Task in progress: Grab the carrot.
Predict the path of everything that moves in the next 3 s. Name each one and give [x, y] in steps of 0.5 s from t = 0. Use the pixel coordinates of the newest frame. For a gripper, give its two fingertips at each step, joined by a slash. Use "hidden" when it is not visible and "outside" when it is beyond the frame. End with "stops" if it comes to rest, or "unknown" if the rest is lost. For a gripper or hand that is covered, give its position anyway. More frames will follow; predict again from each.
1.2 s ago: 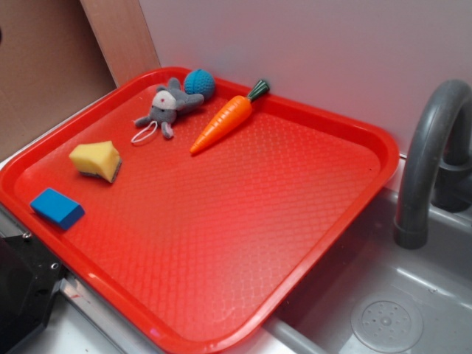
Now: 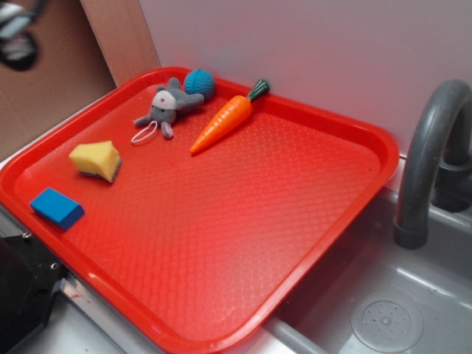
orange plastic carrot: [230, 117] [230, 117] [230, 117] [235, 119] [220, 114] [170, 88] [137, 55]
robot's right gripper: [22, 42]/[58, 56] [146, 59]/[189, 71] [189, 98]/[228, 114] [223, 112]/[259, 128] [229, 116]/[255, 128] [166, 73]/[196, 80] [134, 31]/[165, 35]

